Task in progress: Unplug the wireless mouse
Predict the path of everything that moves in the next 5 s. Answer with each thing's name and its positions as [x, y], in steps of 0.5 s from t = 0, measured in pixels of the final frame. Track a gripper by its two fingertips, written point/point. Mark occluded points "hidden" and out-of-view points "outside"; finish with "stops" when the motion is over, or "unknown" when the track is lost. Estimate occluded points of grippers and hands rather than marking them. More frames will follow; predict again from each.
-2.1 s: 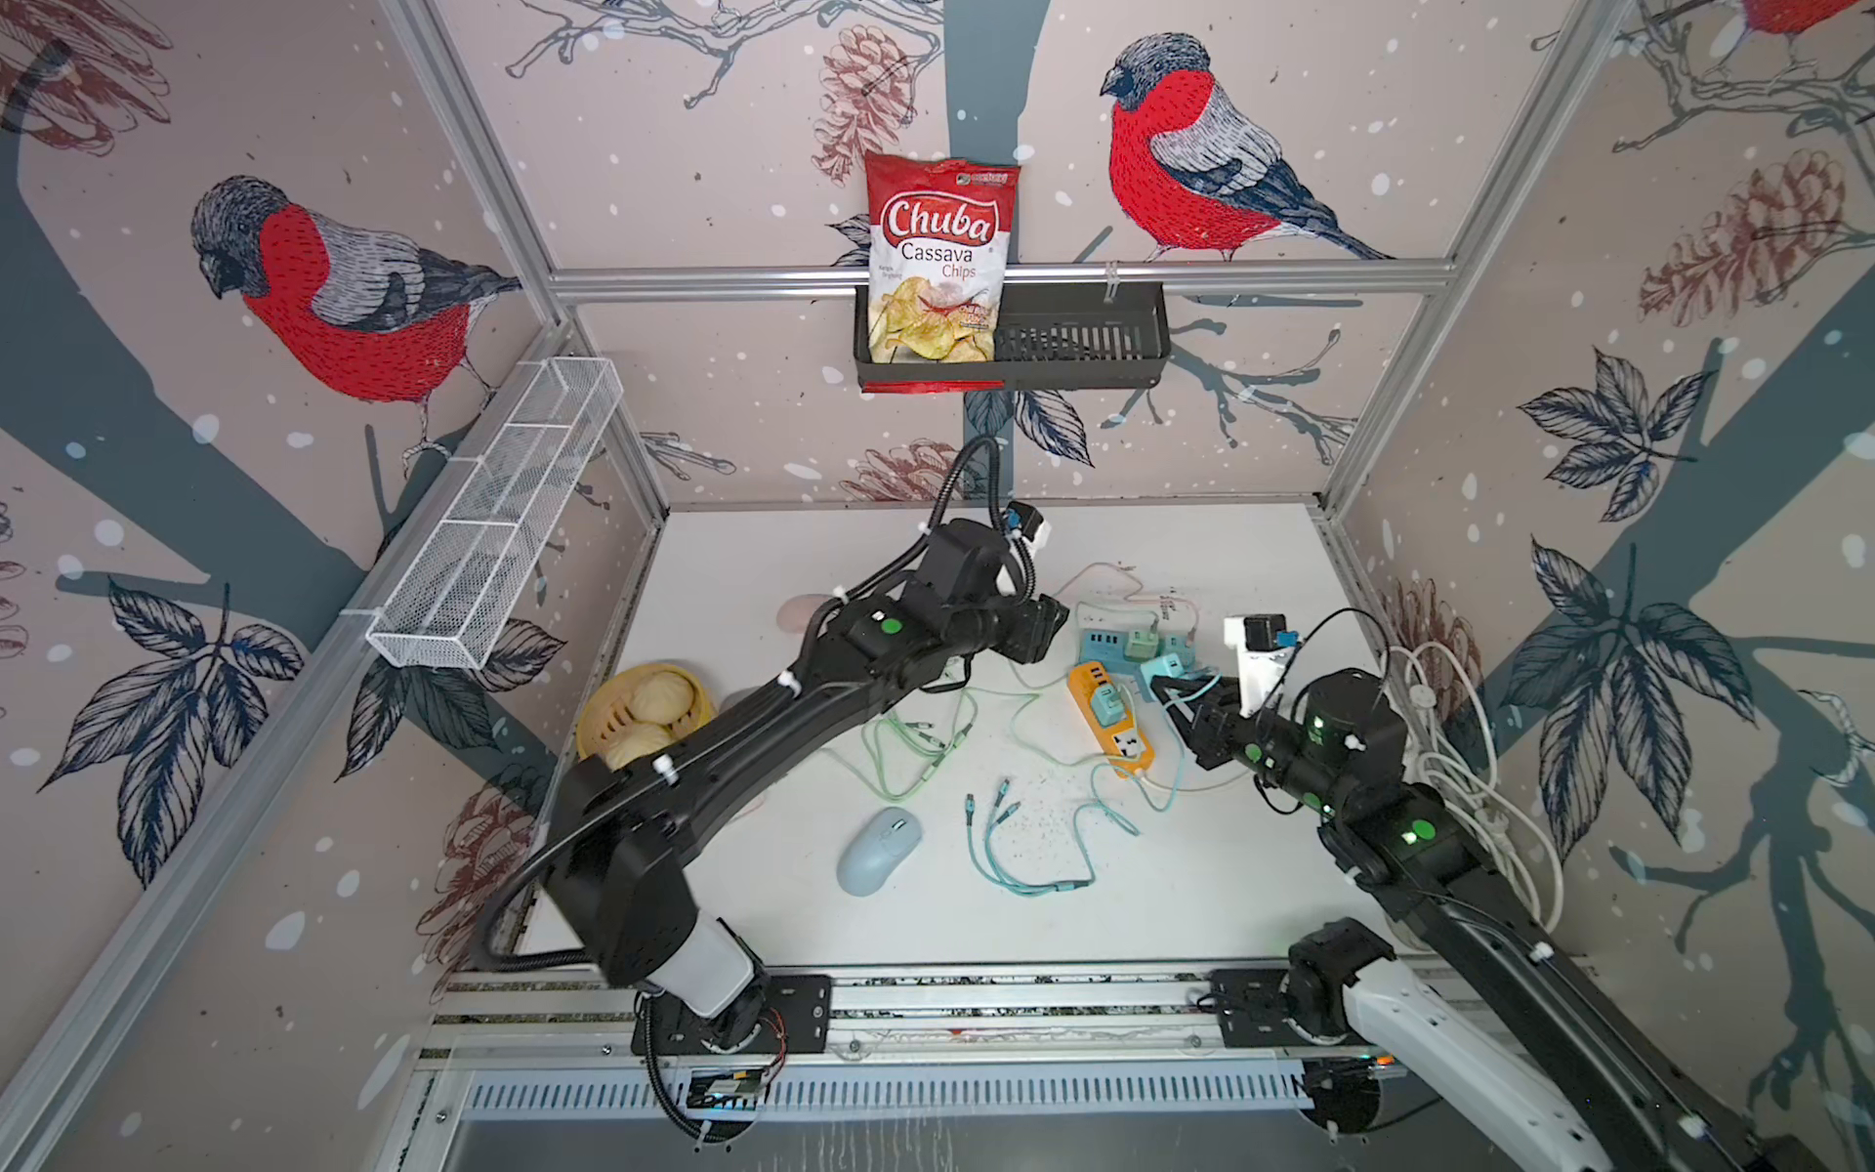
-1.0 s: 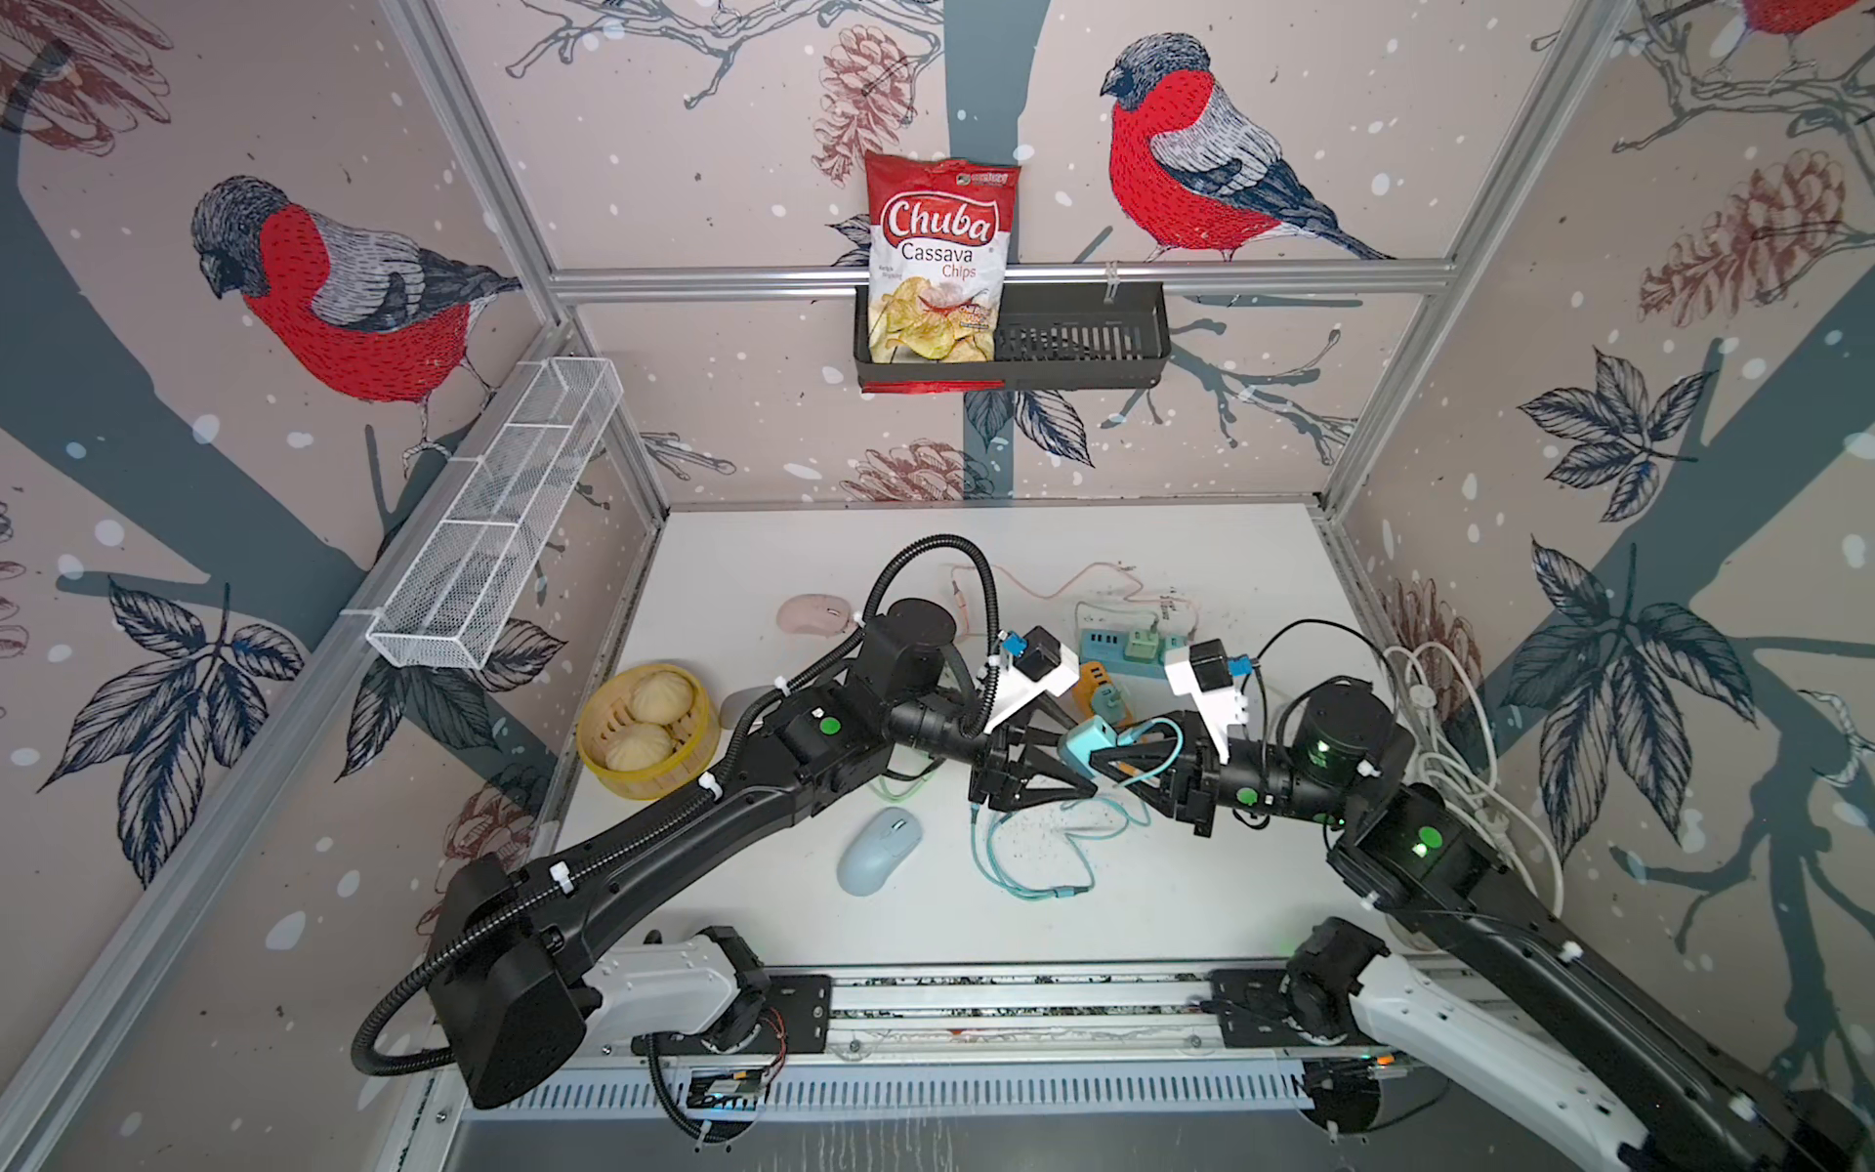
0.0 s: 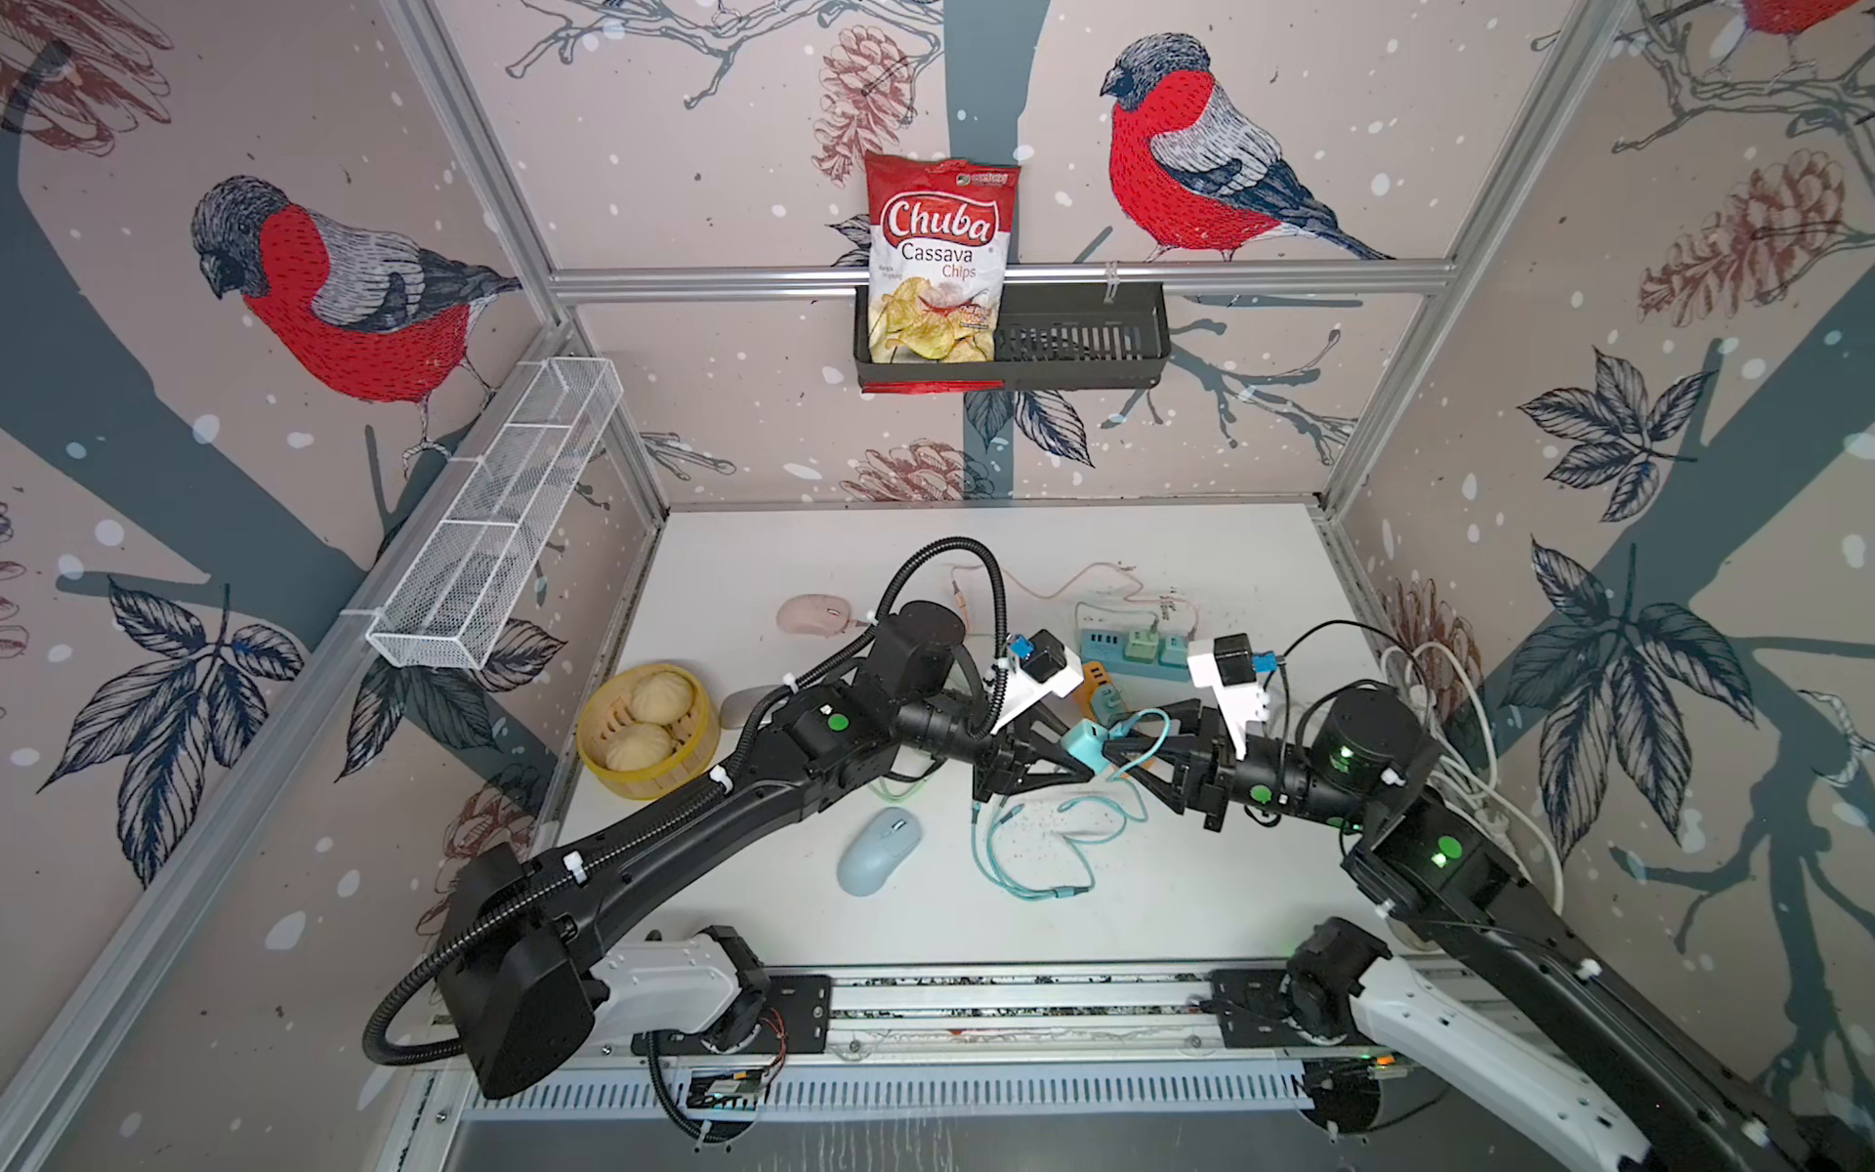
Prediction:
teal charger plug: [1084, 747] [1090, 766] hidden hidden hidden hidden [934, 861] stops
robot's left gripper: [1087, 752]/[1091, 774] [1101, 754]/[1105, 776] [1060, 775]/[1068, 796] [980, 828]/[996, 843] [975, 854]/[991, 868] [924, 862]/[943, 873] [935, 773]/[1006, 809] [748, 684]/[801, 645] [713, 666]/[772, 630] stops
robot's right gripper: [1105, 745]/[1110, 722] [1130, 721]/[1133, 716] [1138, 689]/[1141, 686] [1068, 830]/[1071, 828] [1045, 828]/[1077, 821] [1083, 780]/[1119, 771] [1102, 758]/[1137, 751] [928, 751]/[950, 730] [811, 753]/[824, 736] [893, 776]/[893, 775] [844, 770]/[859, 744]

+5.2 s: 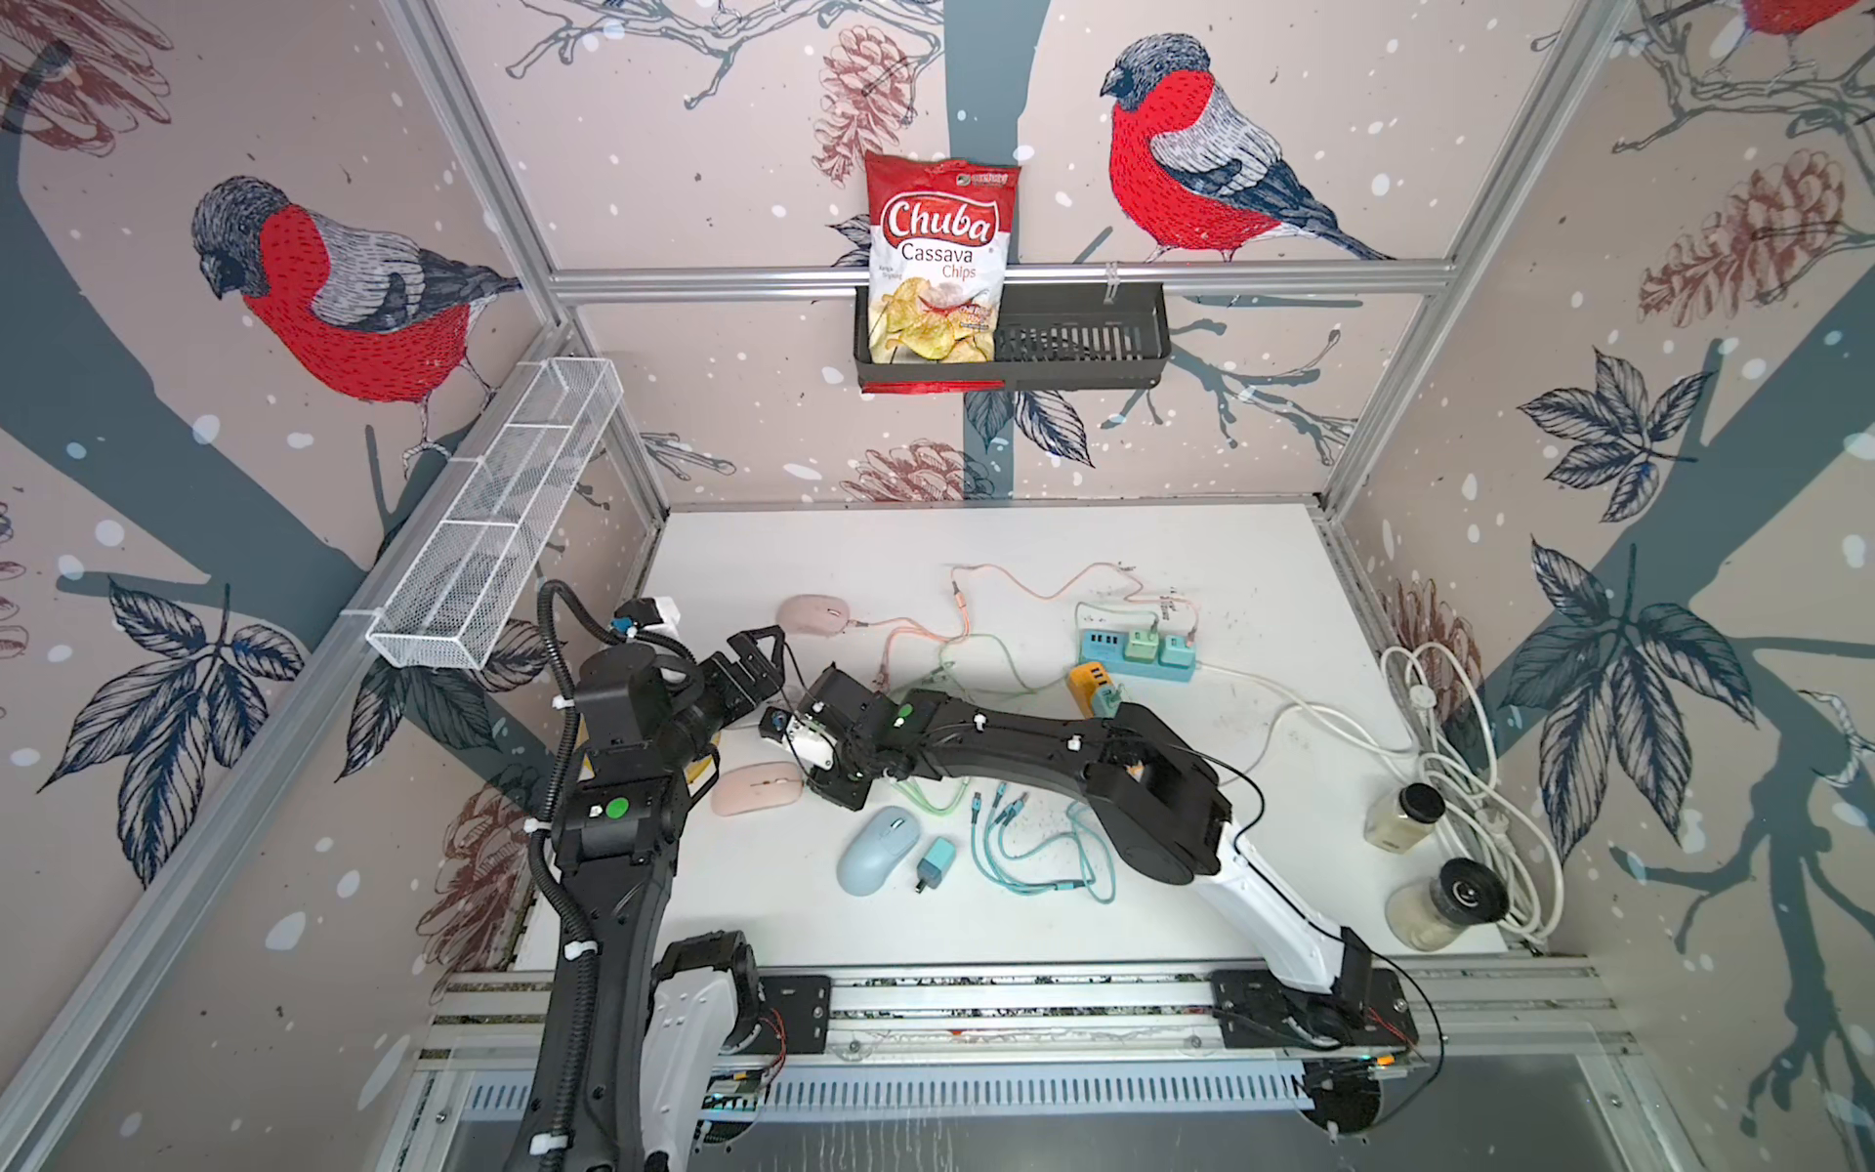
pink wireless mouse: [756, 788] [753, 768] [776, 776] [776, 776] [786, 774] [854, 744] [1008, 653] [1025, 677] [1023, 670] [1011, 669] [995, 682]
light green cable: [923, 753] [923, 753] [934, 756] [934, 756] [938, 752] [966, 731] [1037, 706] [1060, 724] [1069, 720] stops
robot's left gripper: [725, 666]/[780, 631] [718, 666]/[776, 633] [725, 665]/[782, 635] [747, 666]/[797, 638] [752, 667]/[801, 640] [782, 666]/[822, 650] [932, 671]/[987, 705] [1002, 649]/[1077, 701] [983, 642]/[1060, 689] [966, 643]/[1024, 675] [989, 664]/[1007, 677]
robot's right gripper: [814, 787]/[824, 760] [805, 788]/[807, 782] [871, 765]/[871, 764] [871, 784]/[881, 758] [875, 784]/[875, 784] [913, 716]/[914, 714] [1047, 631]/[1049, 630] [1067, 648]/[1068, 647] [1080, 648]/[1081, 647] stops

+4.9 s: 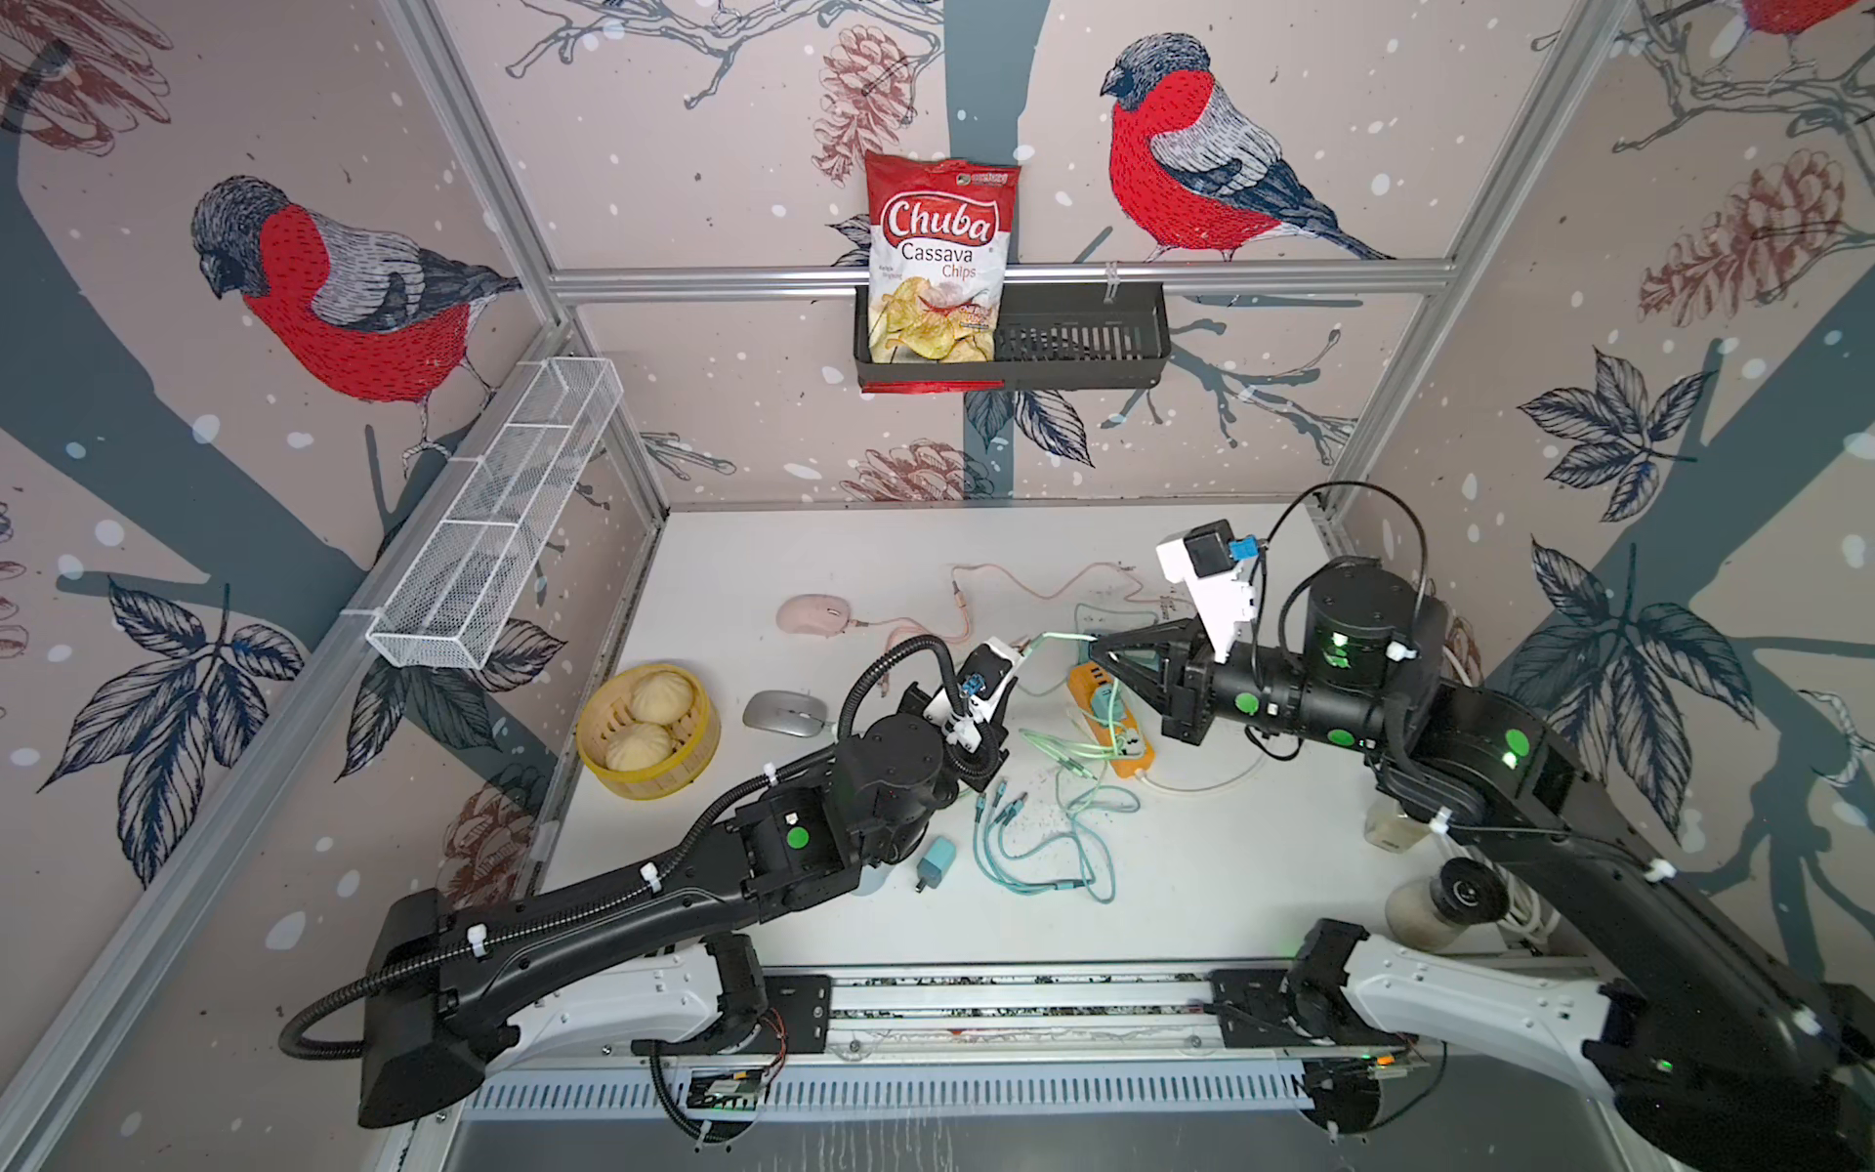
pink wireless mouse: [993, 677] [1005, 718] hidden hidden hidden hidden hidden hidden [826, 779] stops
light green cable: [1078, 721] [1096, 747] [1105, 742] [1115, 736] [1119, 735] [1121, 735] [1119, 737] [1117, 763] [1116, 785] [1114, 795] [1112, 805]
robot's left gripper: [993, 664]/[1007, 674] [976, 694]/[991, 713] [948, 703]/[962, 722] [858, 731]/[868, 747] [772, 781]/[779, 799] [791, 786]/[797, 804] [791, 781]/[803, 821] [823, 694]/[862, 754] [896, 618]/[958, 668] [918, 620]/[982, 671] [917, 613]/[981, 664]
robot's right gripper: [1092, 646]/[1093, 645] [1105, 672]/[1107, 671] [1200, 609]/[1202, 609] [1160, 635]/[1162, 635] [1178, 640]/[1179, 640] [1156, 648]/[1157, 647] [1149, 648]/[1150, 647] [1126, 641]/[1128, 640] [1144, 688]/[1177, 685] [1081, 698]/[1127, 688] [1096, 666]/[1112, 663]

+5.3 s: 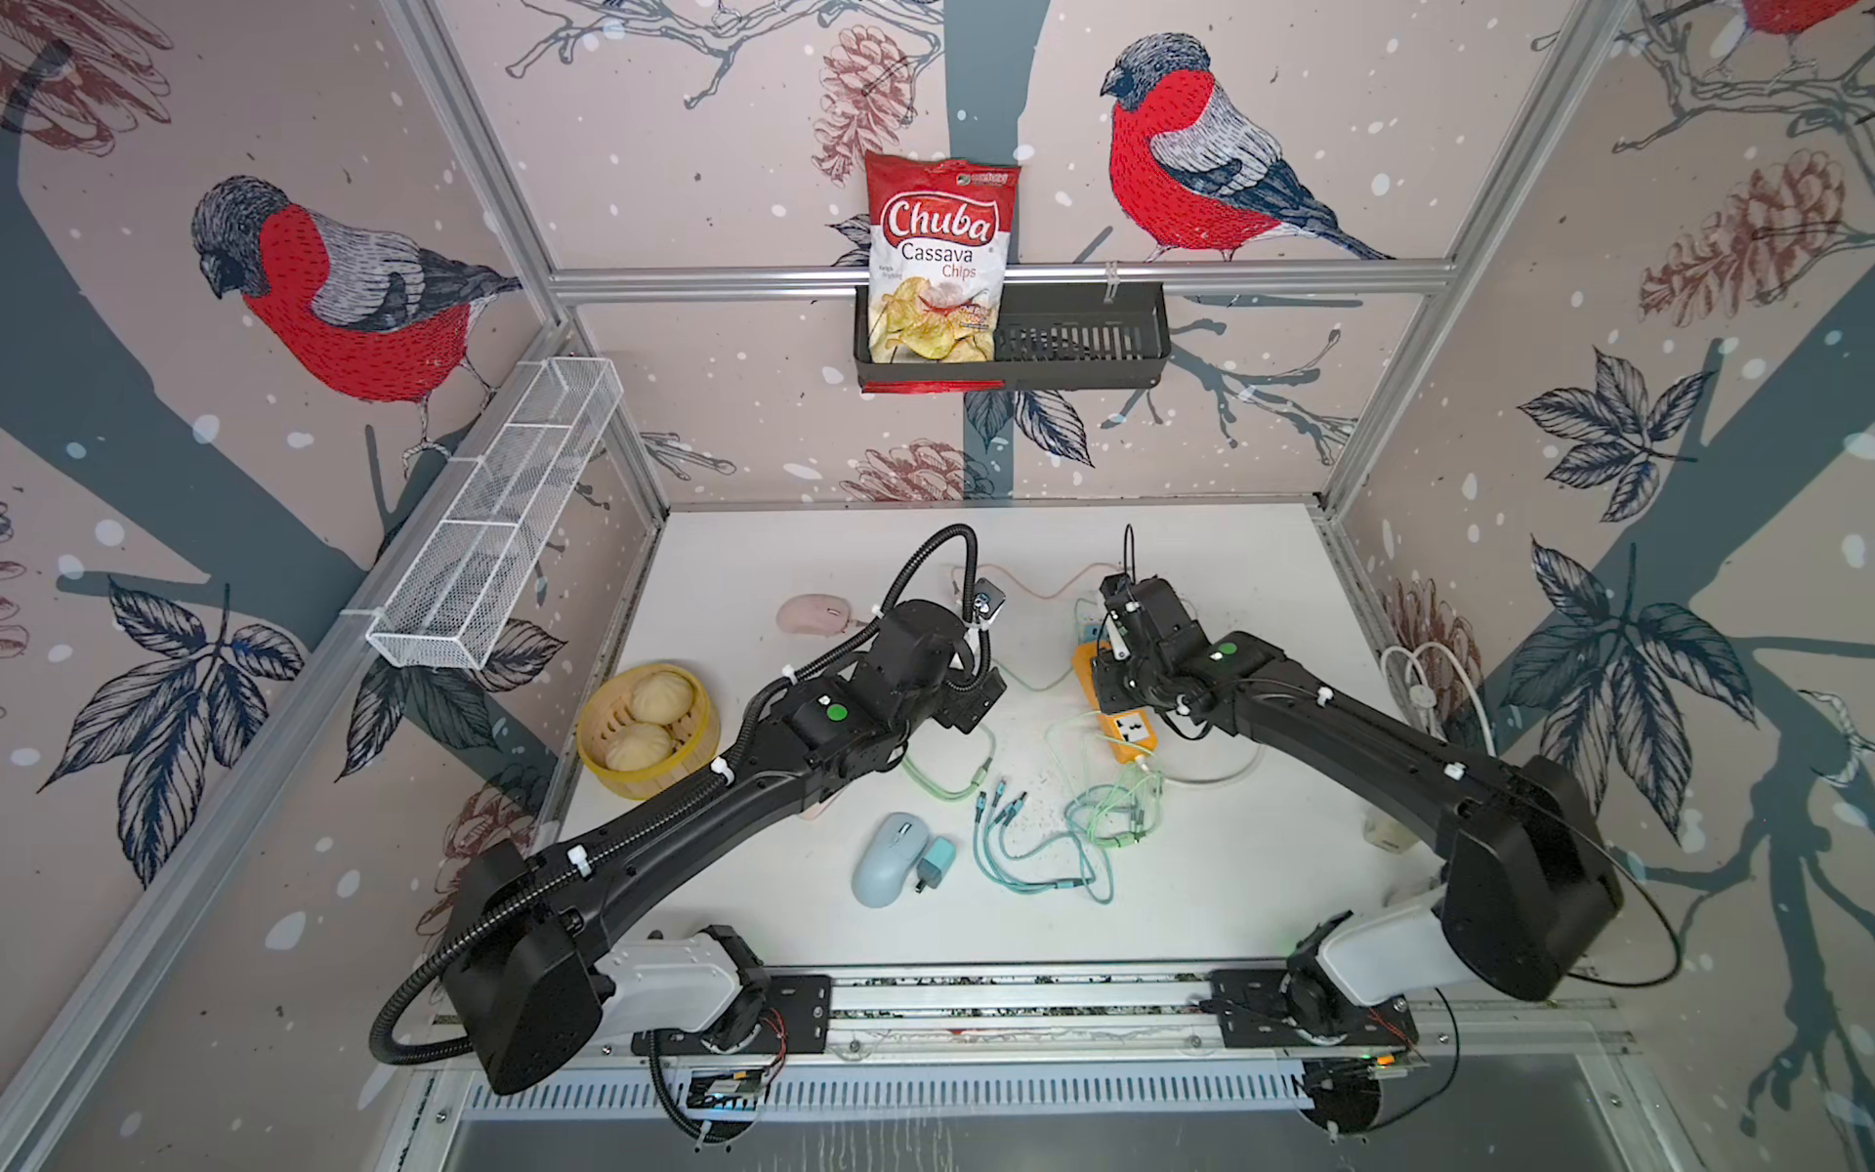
teal charger plug: hidden hidden hidden hidden hidden [1142, 677] [1088, 683] [1063, 695] [1049, 701] stops
orange power strip: [1116, 703] [1123, 723] [1127, 737] [1131, 752] [1130, 757] [1113, 765] stops
robot's left gripper: [928, 618]/[990, 669] [958, 636]/[1011, 684] [1085, 685]/[1087, 686] [1112, 710]/[1114, 711] [1116, 707]/[1118, 708] [1042, 620]/[1099, 661] [1047, 665]/[1075, 754] [1046, 658]/[1067, 711] [1042, 660]/[1058, 698] stops
robot's right gripper: [1101, 675]/[1117, 672] [1105, 709]/[1121, 706] [1112, 723]/[1128, 721] [1117, 725]/[1133, 722] [1132, 706]/[1149, 704] [1141, 669]/[1157, 666] [1088, 671]/[1099, 665] [1044, 680]/[1055, 674] [1063, 672]/[1074, 666] [1068, 678]/[1072, 676] [1121, 650]/[1123, 650]

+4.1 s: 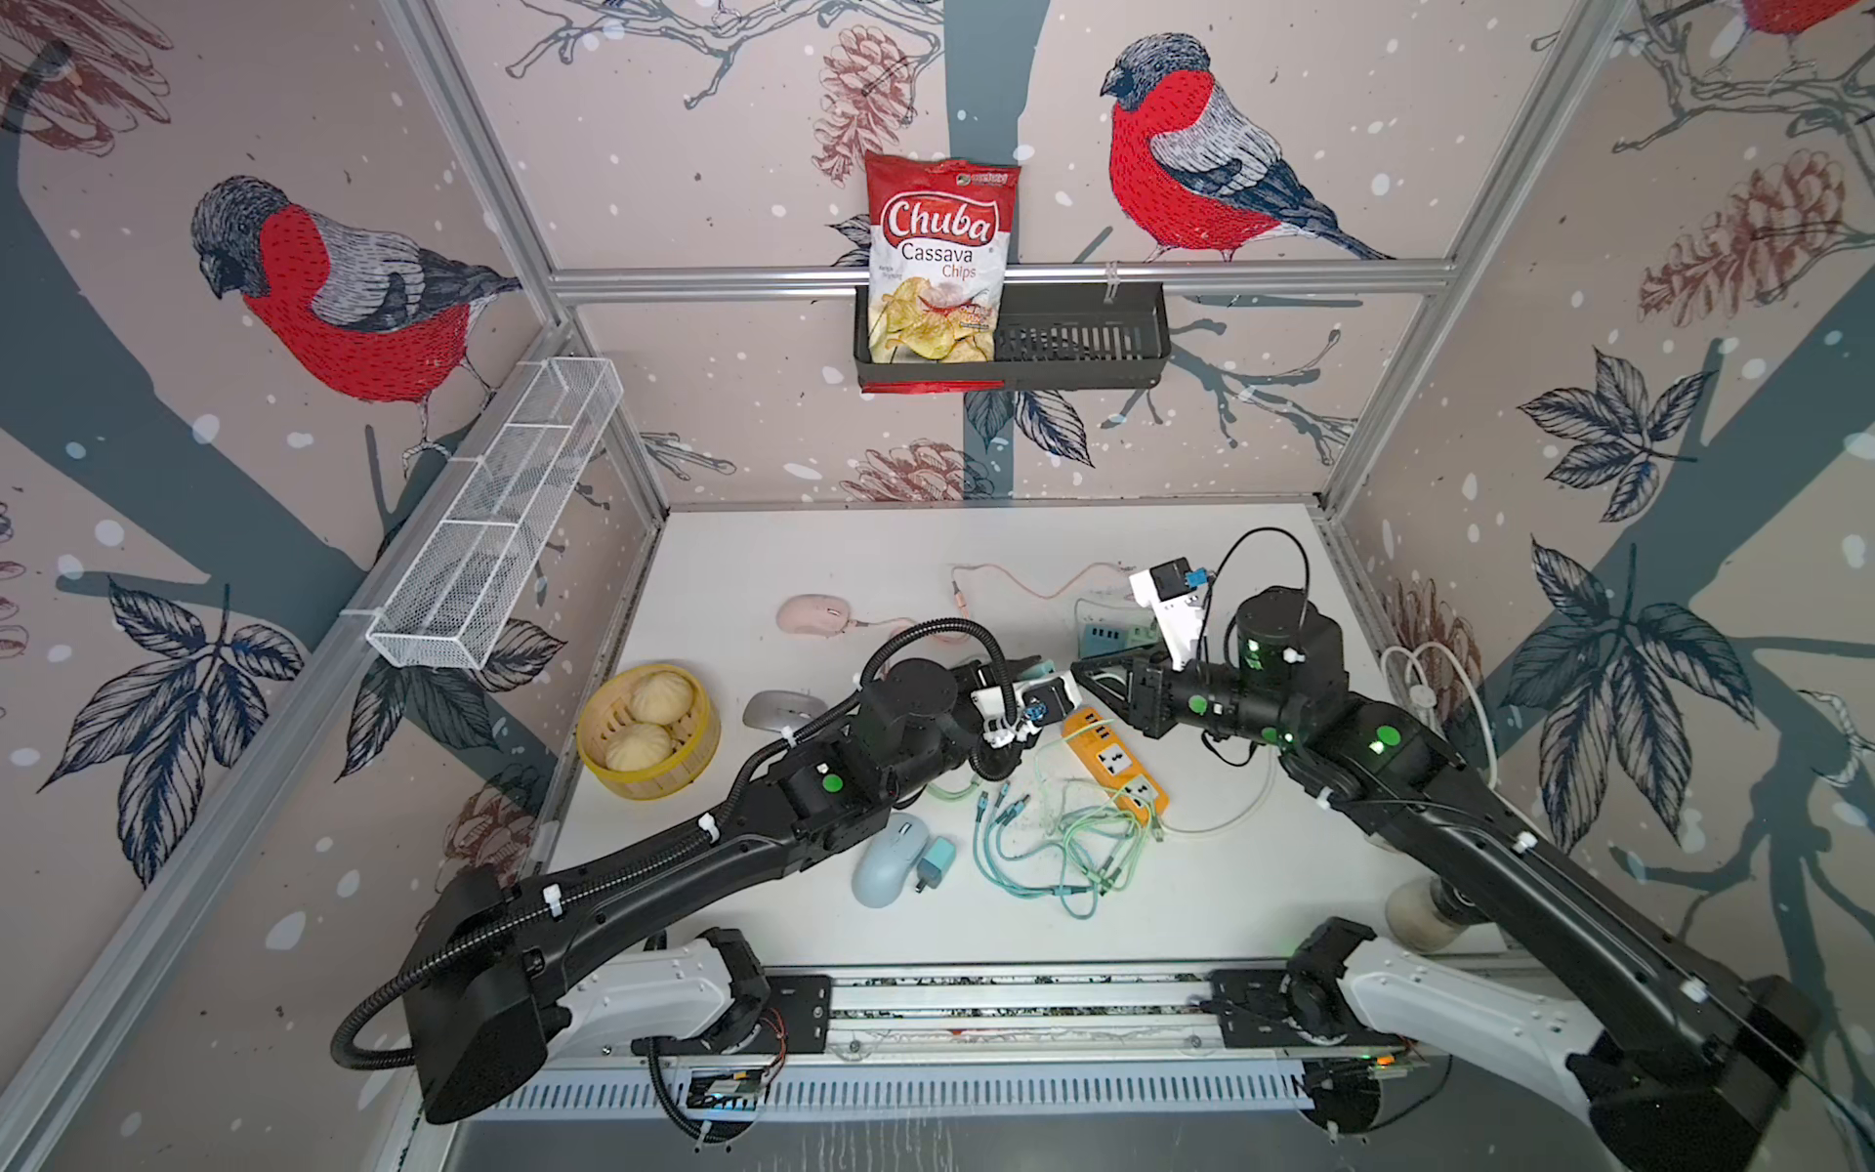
teal charger plug: [1046, 703] [1046, 703] [1032, 712] [1005, 730] hidden hidden hidden [882, 797] hidden hidden hidden
light green cable: [1099, 835] [1099, 833] [1100, 832] [1102, 832] [1102, 832] [1102, 832] [1102, 829] [1105, 817] [1116, 793] [1122, 754] [1116, 690]
robot's left gripper: [1039, 660]/[1055, 698] [1035, 665]/[1050, 702] [1027, 663]/[1042, 699] [958, 727]/[970, 763] [888, 765]/[900, 797] [864, 781]/[877, 813] [926, 662]/[969, 736] [1030, 707]/[1059, 784] [1098, 738]/[1115, 806] [1095, 782]/[1099, 800] [1110, 763]/[1112, 769]
robot's right gripper: [1073, 670]/[1084, 665] [1073, 677]/[1075, 676] [1127, 650]/[1129, 650] [1126, 677]/[1128, 676] [1130, 683]/[1132, 683] [1118, 671]/[1121, 670] [1118, 663]/[1120, 663] [1144, 622]/[1146, 621] [1169, 611]/[1171, 610] [1213, 597]/[1215, 597] [1219, 605]/[1221, 604]

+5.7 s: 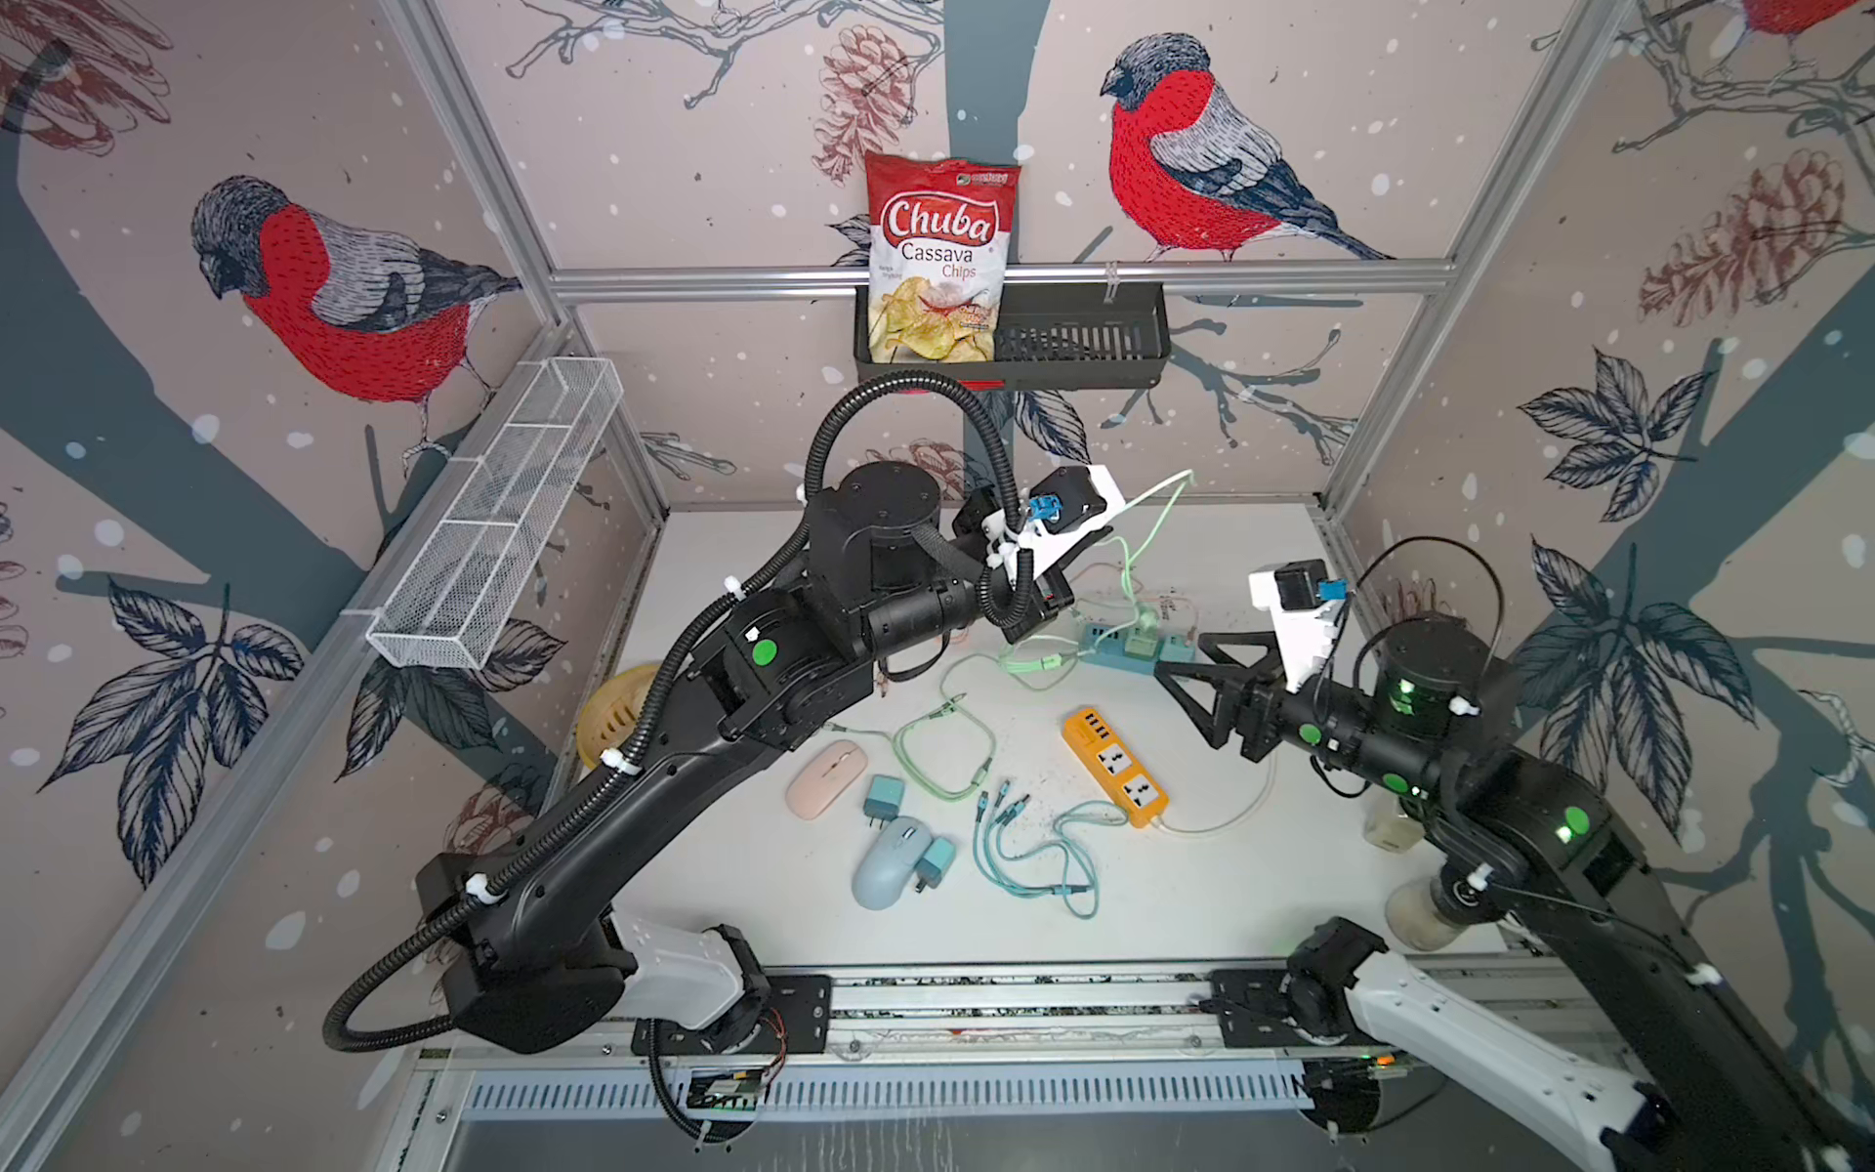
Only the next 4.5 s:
light green cable: [1107, 601] [1002, 601] [779, 630] [883, 619] [981, 620] [1038, 689] [1055, 750] [1066, 718] [1131, 645] [1189, 767]
robot's left gripper: [1106, 524]/[1108, 529] [934, 494]/[938, 498] [818, 516]/[824, 520] [913, 535]/[918, 540] [901, 556]/[905, 562] [1001, 663]/[1004, 668] [1046, 699]/[1048, 704] [1052, 702]/[1059, 734] [916, 598]/[988, 678] [892, 564]/[973, 627]
robot's right gripper: [1157, 666]/[1199, 640] [1059, 640]/[1095, 605] [938, 758]/[956, 700] [941, 748]/[968, 693] [1021, 664]/[1024, 661] [1047, 669]/[1047, 665] [1051, 672]/[1048, 656] [1046, 643]/[1046, 640] [1138, 569]/[1139, 568] [1203, 662]/[1205, 662]

